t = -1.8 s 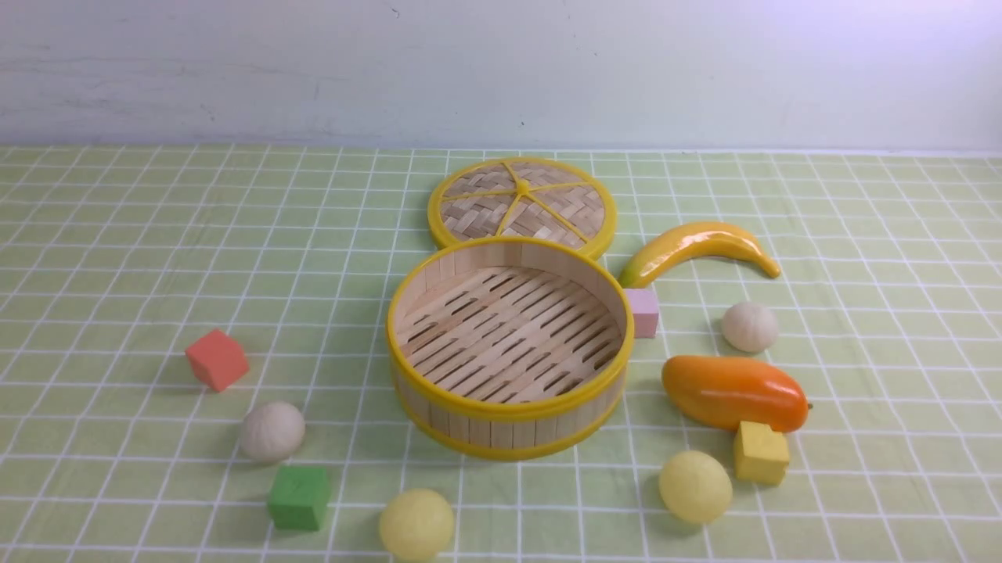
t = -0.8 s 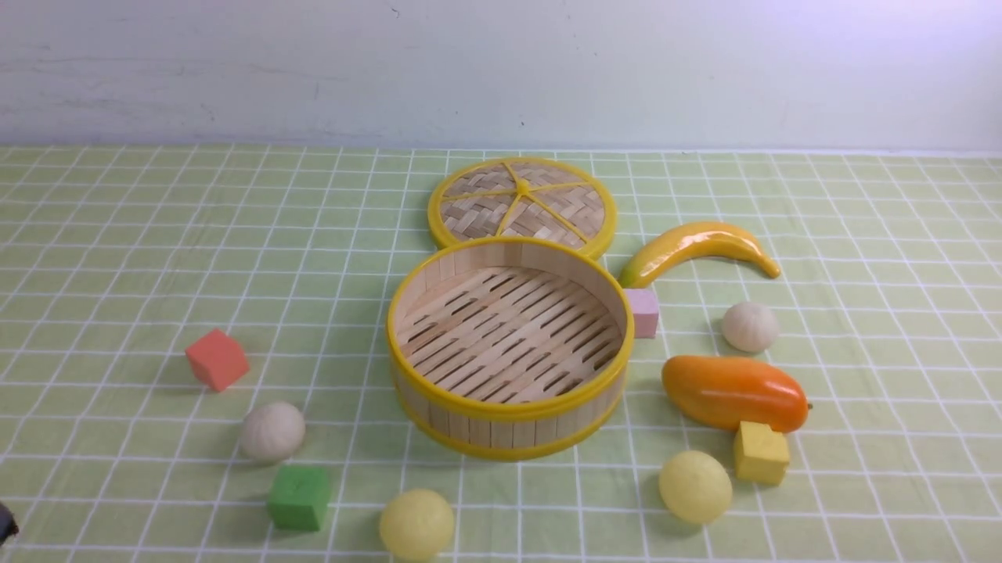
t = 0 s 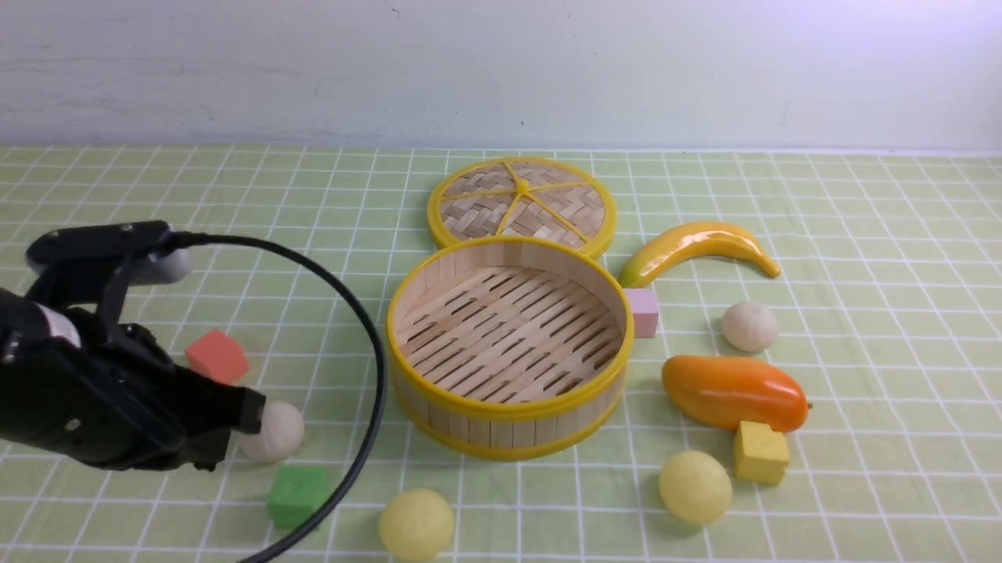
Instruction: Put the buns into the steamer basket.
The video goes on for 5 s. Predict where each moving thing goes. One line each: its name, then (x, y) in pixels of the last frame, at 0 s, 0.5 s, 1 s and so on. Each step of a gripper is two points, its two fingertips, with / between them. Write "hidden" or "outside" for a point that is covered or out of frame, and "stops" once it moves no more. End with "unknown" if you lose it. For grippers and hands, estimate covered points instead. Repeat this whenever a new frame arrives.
white bun: (272, 432) (272, 432) (283, 372) (351, 321) (445, 310) (447, 316) hidden (448, 316) stops
yellow bun: (416, 525) (416, 525) (416, 525) (416, 525) (416, 525) (416, 525) (416, 525) (416, 525) (414, 528) (444, 440) (482, 330)
robot's left gripper: (217, 443)/(217, 443) (245, 400)/(285, 403) (276, 423)/(278, 423) (372, 271)/(372, 271) (443, 304)/(454, 307) (400, 256)/(448, 267) (392, 492)/(399, 494) (411, 487)/(442, 501) (411, 494)/(437, 508) (401, 496)/(401, 496) (488, 305)/(488, 305)

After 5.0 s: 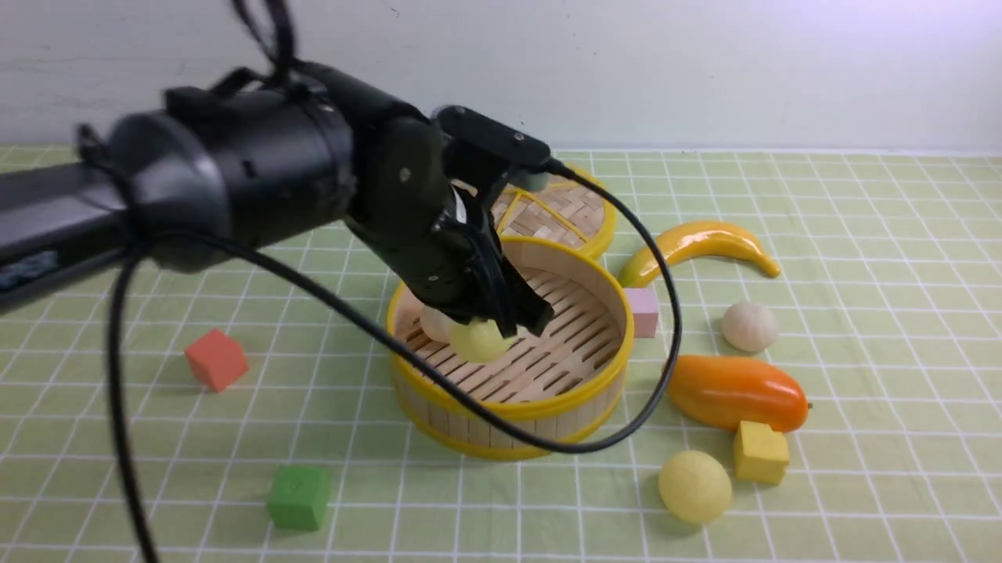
yellow bun: (482, 330) (486, 371) stops
yellow bun: (695, 486) (695, 486) (695, 486) (695, 486) (695, 486) (695, 486) (695, 486) (695, 487) (698, 491) (646, 440) (594, 389)
robot's left gripper: (488, 305)/(488, 305) (475, 332)/(511, 355) (460, 219)/(470, 222) (305, 463)/(305, 463) (260, 456)/(260, 456) (260, 464)/(260, 464) stops
robot's right gripper: outside outside outside outside outside (857, 486)/(865, 485) (706, 457)/(734, 451) (667, 467)/(703, 459) (688, 475)/(692, 474) (603, 313)/(605, 312) (542, 348)/(573, 342)

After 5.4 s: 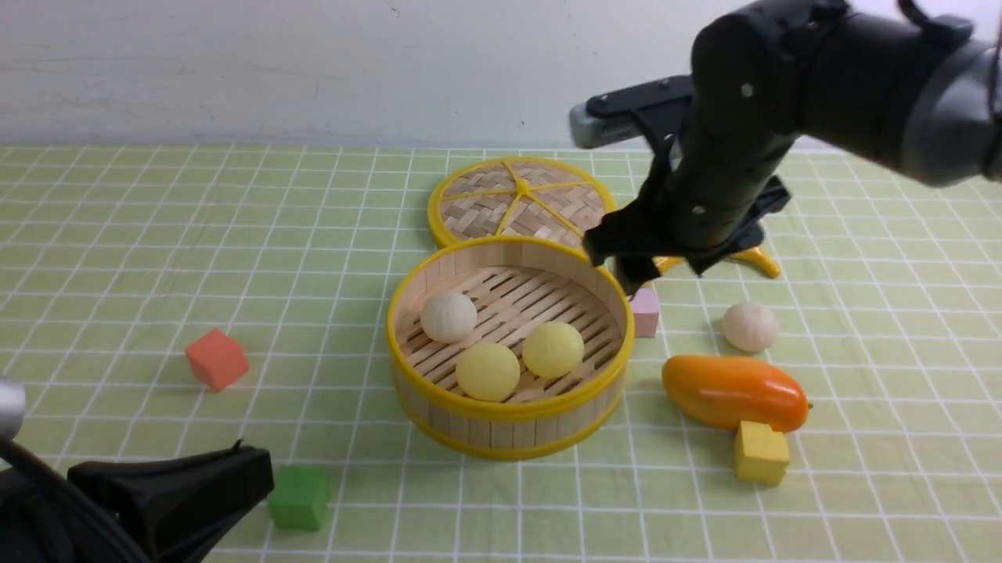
white bun: (750, 327) (750, 327) (750, 327) (754, 324) (639, 259) (539, 285) (519, 295) stops
robot's left gripper: (258, 467)/(263, 470) (258, 475)/(265, 478) (257, 480)/(266, 484) (258, 493)/(267, 497) (257, 496)/(268, 500) (256, 495)/(269, 501) (255, 495)/(270, 501) (255, 495)/(271, 502) (255, 498)/(271, 505) stops
robot's right gripper: (626, 285)/(689, 265) (729, 307)/(775, 307) (734, 306)/(770, 309) (749, 318)/(757, 318) (672, 233)/(676, 232) (531, 266)/(535, 265) (508, 276)/(557, 269) (661, 224)/(686, 220) (844, 352)/(845, 352) (939, 352)/(939, 352) outside

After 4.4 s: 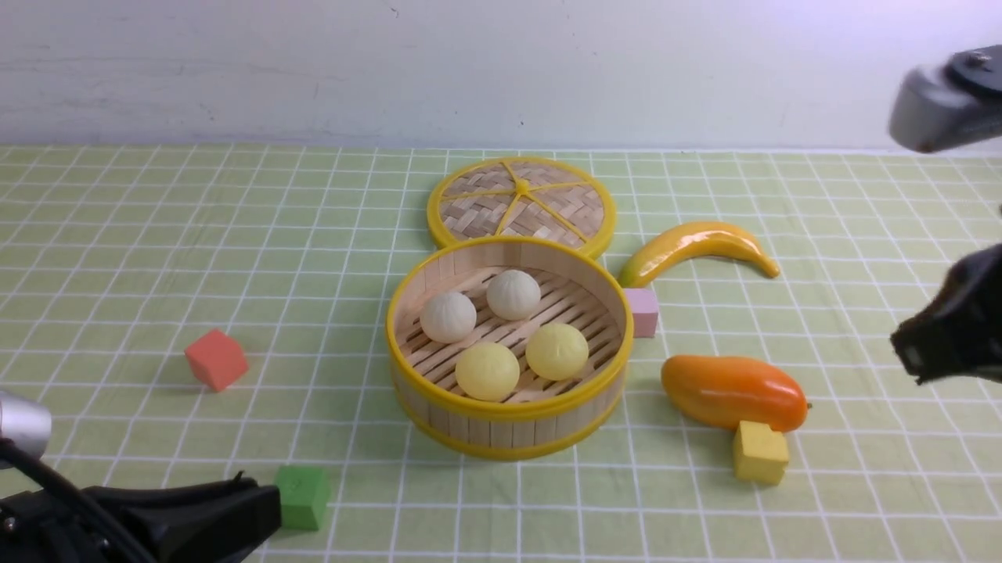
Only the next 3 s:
robot's left gripper: (254, 498)/(271, 506) (254, 503)/(272, 511) (253, 503)/(273, 512) (252, 503)/(274, 512) (17, 411)/(42, 413) outside outside
robot's right gripper: (900, 346)/(900, 346) outside outside stops

